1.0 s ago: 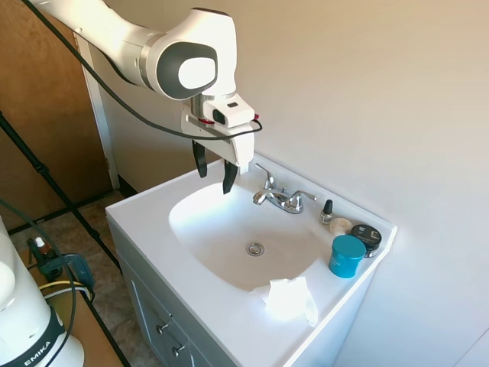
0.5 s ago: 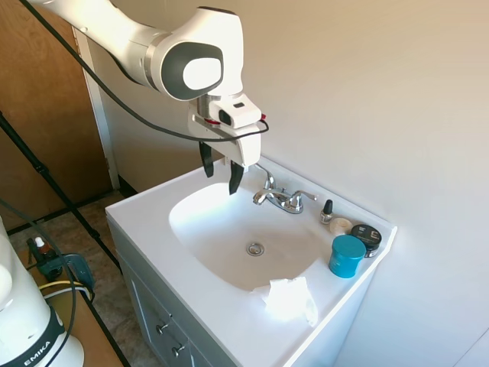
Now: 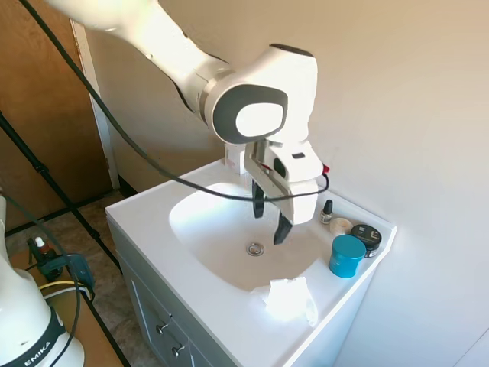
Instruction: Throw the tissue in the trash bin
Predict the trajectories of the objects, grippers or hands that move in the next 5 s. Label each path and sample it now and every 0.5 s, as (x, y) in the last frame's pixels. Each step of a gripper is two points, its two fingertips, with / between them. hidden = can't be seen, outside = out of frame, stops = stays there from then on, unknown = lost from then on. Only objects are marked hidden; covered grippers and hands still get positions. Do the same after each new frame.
white crumpled tissue: (288, 300) (288, 300) (287, 303) (287, 299) (286, 293) (289, 287) (284, 237) (213, 139) (177, 131) (163, 156) (162, 180)
gripper: (277, 238)/(259, 213) (288, 284)/(272, 254) (289, 300)/(274, 268) (286, 293)/(274, 268) (284, 284)/(278, 272) (287, 277)/(286, 276) (284, 214)/(284, 214) (204, 131)/(204, 131) (163, 117)/(163, 117) (154, 146)/(154, 146) (158, 176)/(158, 176)

